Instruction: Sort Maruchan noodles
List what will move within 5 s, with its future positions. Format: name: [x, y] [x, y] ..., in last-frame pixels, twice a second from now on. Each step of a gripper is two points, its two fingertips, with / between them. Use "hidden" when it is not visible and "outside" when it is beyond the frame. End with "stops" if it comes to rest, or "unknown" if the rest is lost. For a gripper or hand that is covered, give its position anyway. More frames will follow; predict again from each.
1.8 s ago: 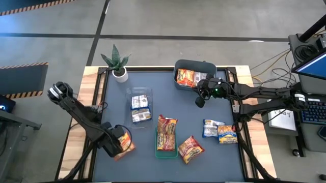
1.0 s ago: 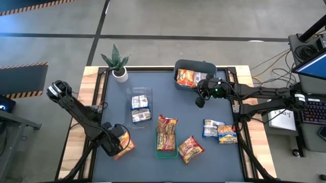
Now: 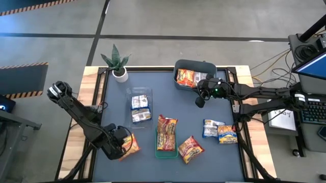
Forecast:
orange noodle packet: [126, 147] [126, 147] [126, 147] [126, 147] [126, 147] [127, 147] [128, 148] [135, 144] [145, 129] [159, 103] [174, 76]
robot's left gripper: [124, 142]/[124, 142] [120, 141]/[120, 141] [128, 156]/[128, 156] [121, 145]/[122, 147] [116, 139]/[118, 145] [118, 142]/[119, 146] [119, 145]/[119, 145] [125, 141]/[125, 141] [137, 130]/[137, 130] [150, 101]/[150, 101] [166, 73]/[166, 73]
robot's right gripper: [192, 89]/[192, 89] [192, 89]/[192, 89] [192, 89]/[192, 89] [191, 90]/[191, 90] [191, 90]/[191, 90] [191, 90]/[192, 90] [191, 90]/[192, 90] [191, 90]/[192, 90] [192, 90]/[192, 90] [196, 88]/[196, 88] [202, 99]/[202, 99]

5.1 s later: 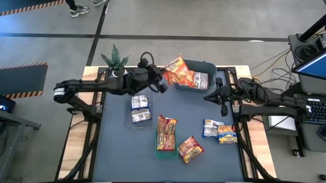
orange noodle packet: [176, 71] [184, 68] [186, 67] [188, 69] [184, 74] stops
robot's left gripper: [166, 69]/[166, 69] [172, 67]/[172, 67] [178, 65]/[178, 65] [181, 68]/[182, 68] [179, 69]/[181, 70] [181, 71]/[184, 74] [163, 97]/[164, 100] [154, 98]/[155, 101] [151, 96]/[152, 99] stops
robot's right gripper: [203, 99]/[203, 99] [203, 99]/[203, 99] [203, 100]/[203, 100] [203, 101]/[203, 100] [203, 101]/[203, 101] [203, 101]/[203, 101] [198, 93]/[198, 93] [189, 78]/[189, 78] [175, 72]/[176, 72] [177, 76]/[177, 76] [179, 79]/[179, 79]

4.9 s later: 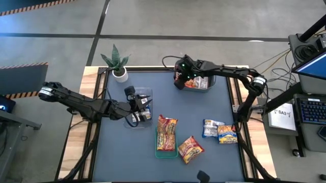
robot's right gripper: [178, 78]/[178, 78] [178, 72]/[178, 72] [179, 74]/[179, 74] [180, 73]/[180, 73] [184, 76]/[184, 76] [194, 77]/[194, 77] [191, 75]/[191, 75] [187, 81]/[187, 81] [186, 104]/[186, 104] [188, 117]/[192, 114] [185, 124]/[191, 121]

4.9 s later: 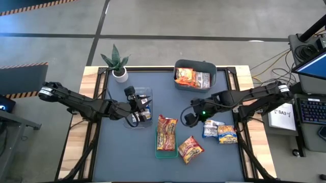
blue and yellow noodle packet: [227, 134] [227, 134] [227, 134] [227, 134] [228, 134] [229, 134] [228, 134] [223, 129] [202, 105] [179, 88] [160, 89]
robot's left gripper: [150, 97]/[151, 99] [150, 97]/[151, 99] [150, 97]/[151, 100] [150, 98]/[151, 100] [150, 98]/[151, 100] [150, 98]/[151, 100] [150, 98]/[151, 100] [150, 98]/[151, 100] [151, 98]/[152, 100] [141, 97]/[142, 99] [131, 95]/[132, 97]
robot's right gripper: [187, 124]/[193, 121] [194, 129]/[201, 125] [210, 132]/[218, 129] [219, 133]/[227, 129] [219, 135]/[226, 132] [223, 134]/[227, 132] [223, 134]/[224, 133] [219, 128]/[220, 127] [201, 107]/[201, 107] [184, 92]/[185, 92] [159, 93]/[159, 93]

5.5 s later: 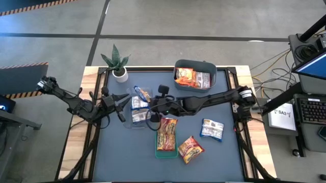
blue and yellow noodle packet: [143, 95] [144, 97] [141, 100] [137, 102] stops
robot's left gripper: [130, 95]/[131, 97] [130, 94]/[131, 97] [130, 94]/[131, 97] [130, 95]/[131, 97] [137, 101]/[137, 101] [144, 99]/[144, 99] [138, 105]/[138, 105] [134, 105]/[134, 105] [133, 101]/[133, 101] [131, 100]/[131, 100] [135, 95]/[135, 95]
robot's right gripper: [149, 99]/[149, 99] [147, 99]/[148, 98] [147, 100]/[148, 96] [146, 103]/[147, 101] [159, 108]/[159, 108] [174, 109]/[174, 109] [182, 108]/[182, 108] [184, 107]/[184, 107] stops

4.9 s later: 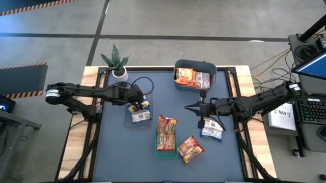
robot's left gripper: [135, 95]/[135, 95] [133, 100]/[133, 100] [134, 97]/[134, 97] [140, 96]/[140, 96] [141, 98]/[141, 98] [147, 103]/[147, 103] [154, 127]/[154, 127] [152, 126]/[152, 126] [151, 122]/[151, 122] [145, 114]/[145, 114] [149, 116]/[149, 116]
robot's right gripper: [185, 107]/[185, 107] [185, 108]/[185, 108] [185, 108]/[185, 108] [185, 108]/[185, 108] [185, 108]/[185, 108] [185, 108]/[185, 108] [185, 108]/[185, 108] [185, 108]/[185, 108] [195, 118]/[195, 118] [201, 121]/[201, 121] [201, 122]/[201, 122]

